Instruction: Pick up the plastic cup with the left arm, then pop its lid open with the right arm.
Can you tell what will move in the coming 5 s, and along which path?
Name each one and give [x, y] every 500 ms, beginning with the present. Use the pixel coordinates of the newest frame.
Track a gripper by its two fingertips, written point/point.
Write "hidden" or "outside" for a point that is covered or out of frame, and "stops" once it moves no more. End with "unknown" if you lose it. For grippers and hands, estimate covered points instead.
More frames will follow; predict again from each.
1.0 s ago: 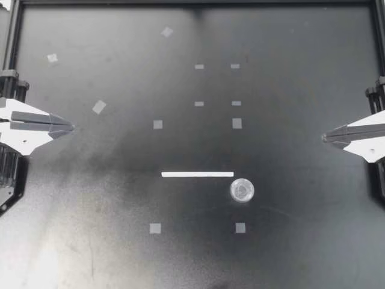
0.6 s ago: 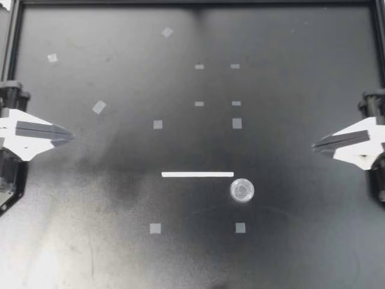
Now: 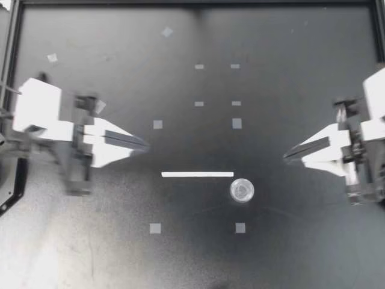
clear plastic cup: [242, 190] [242, 190] [242, 190] [242, 190] [242, 190] [241, 191] [241, 193] [241, 196] [241, 197] [237, 197] [224, 182]
clear plastic lid: [242, 190] [242, 190] [242, 190] [242, 190] [242, 190] [244, 191] [248, 193] [249, 196] [249, 196] [245, 196] [228, 182]
robot's left gripper: [135, 145]/[135, 145] [184, 160]/[184, 163] [200, 167]/[199, 186] [212, 170]/[212, 197] [219, 177]/[218, 208] [227, 177]/[227, 211] [229, 178]/[229, 211] [231, 177]/[231, 211] [236, 184]/[236, 217] [235, 193]/[235, 207] [225, 182]/[224, 196]
robot's right gripper: [294, 154]/[294, 154] [270, 172]/[270, 172] [263, 183]/[263, 183] [260, 184]/[260, 184] [253, 185]/[253, 185] [254, 189]/[254, 189] [256, 191]/[257, 191] [257, 192]/[257, 192] [257, 192]/[257, 192] [258, 191]/[258, 191] [283, 181]/[283, 174]

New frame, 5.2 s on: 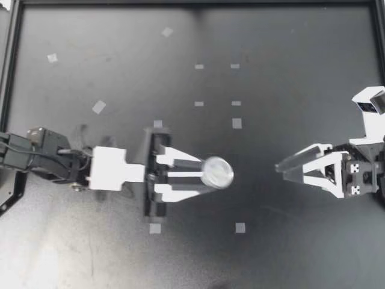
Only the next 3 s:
clear plastic cup: [217, 173] [225, 157] [227, 158] [224, 159] [222, 160] [219, 160] [217, 161]
clear plastic lid: [218, 172] [227, 155] [229, 157] [231, 150] [250, 149] [269, 147] [288, 146]
robot's left gripper: [207, 170]/[206, 186] [216, 155]/[217, 171] [218, 156]/[219, 172] [218, 158]/[219, 174] [215, 163]/[216, 178] [211, 161]/[211, 177] [211, 161]/[211, 177]
robot's right gripper: [292, 173]/[281, 163] [251, 176]/[240, 167] [257, 170]/[246, 162] [270, 172]/[245, 160] [289, 190]/[261, 157] [297, 185]/[287, 136] [293, 188]/[283, 140]

